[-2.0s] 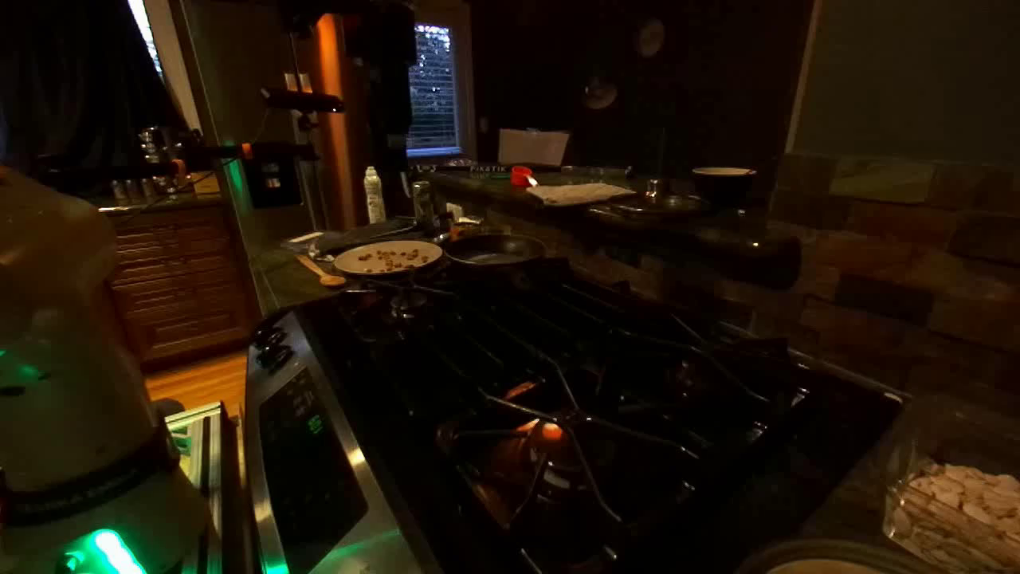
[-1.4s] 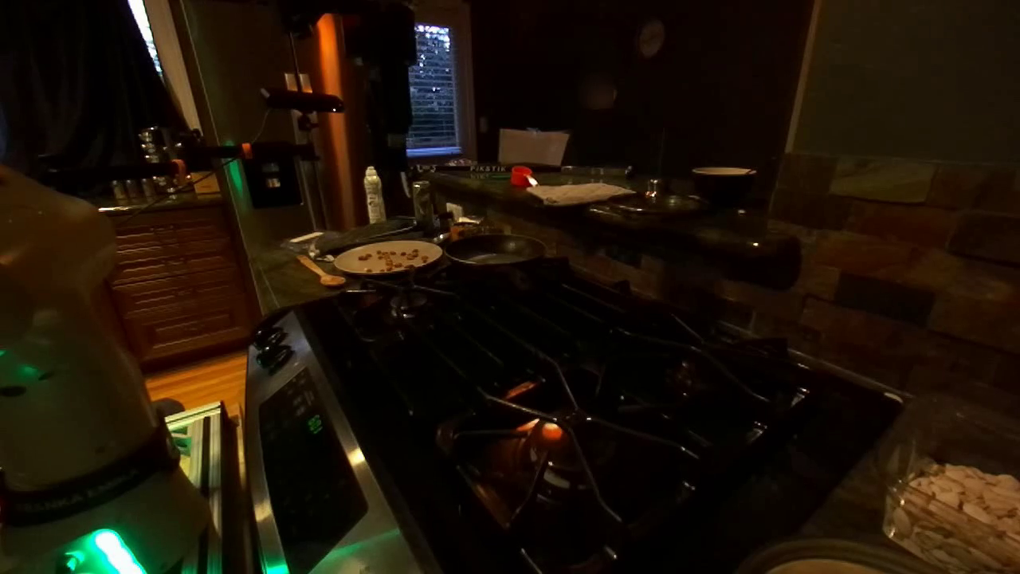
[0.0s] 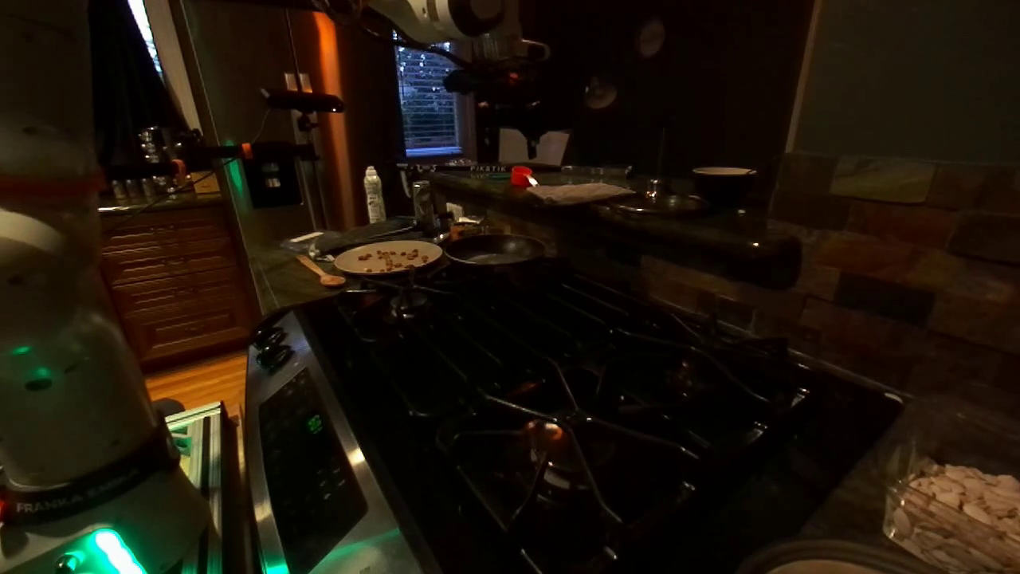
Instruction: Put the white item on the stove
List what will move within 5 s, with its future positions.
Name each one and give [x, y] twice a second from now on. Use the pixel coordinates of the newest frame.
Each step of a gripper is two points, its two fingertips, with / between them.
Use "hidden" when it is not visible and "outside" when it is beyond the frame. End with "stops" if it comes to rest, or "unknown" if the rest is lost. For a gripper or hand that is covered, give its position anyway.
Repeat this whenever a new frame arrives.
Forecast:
white quilted pot holder: [579, 193] [579, 193] [579, 193] [576, 192] [571, 192] [565, 187] [557, 174] [550, 160] [556, 151] [535, 189] [525, 241]
gripper: [532, 158]/[497, 156] [562, 156]/[528, 154] [585, 175]/[553, 173] [589, 194]/[568, 192] [573, 191]/[570, 190] [565, 184]/[565, 184] [559, 174]/[558, 174] [554, 147]/[553, 147] [560, 137]/[560, 137] [539, 176]/[539, 176] [531, 232]/[530, 232]

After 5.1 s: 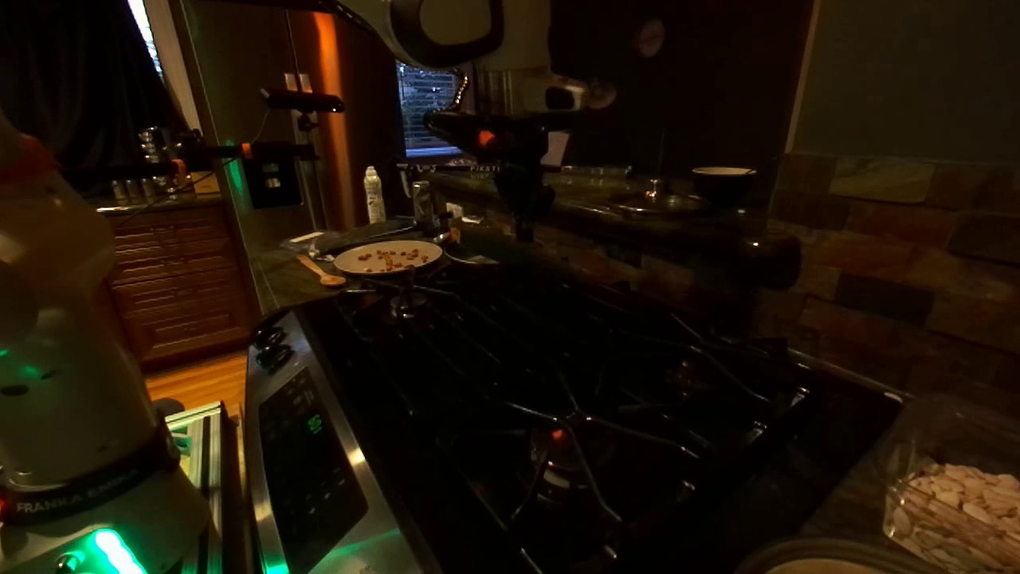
white quilted pot holder: [523, 255] [506, 278] [512, 281] [512, 281] [513, 282] [512, 289] [512, 289] [512, 289] [511, 290] [510, 294] [510, 306]
gripper: [526, 243]/[525, 243] [504, 268]/[504, 267] [507, 273]/[507, 273] [507, 272]/[506, 272] [511, 271]/[505, 269] [522, 268]/[494, 259] [514, 239]/[468, 241] [508, 224]/[458, 231] [520, 252]/[468, 262] [531, 258]/[482, 271] [529, 276]/[481, 287]

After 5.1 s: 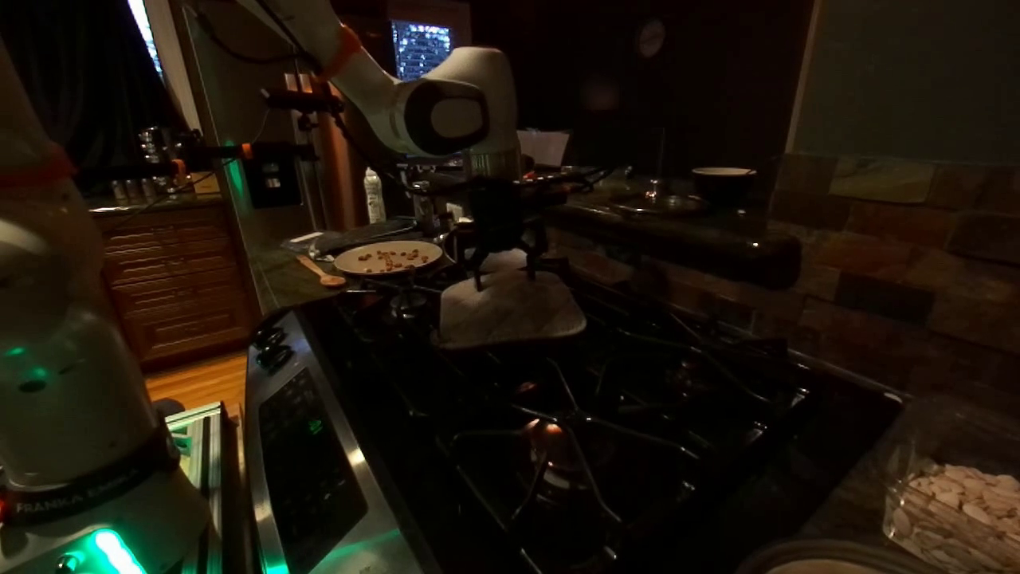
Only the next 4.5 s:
black frying pan: [496, 249] [496, 248] [507, 246] [523, 244] stops
gripper: [529, 278]/[481, 289] [522, 286]/[496, 292] [522, 277]/[504, 281] [513, 272]/[507, 273] [519, 272]/[503, 276] [535, 270]/[491, 278] [530, 269]/[482, 276] [530, 254]/[480, 259] [506, 221]/[455, 218] [491, 174]/[448, 172]

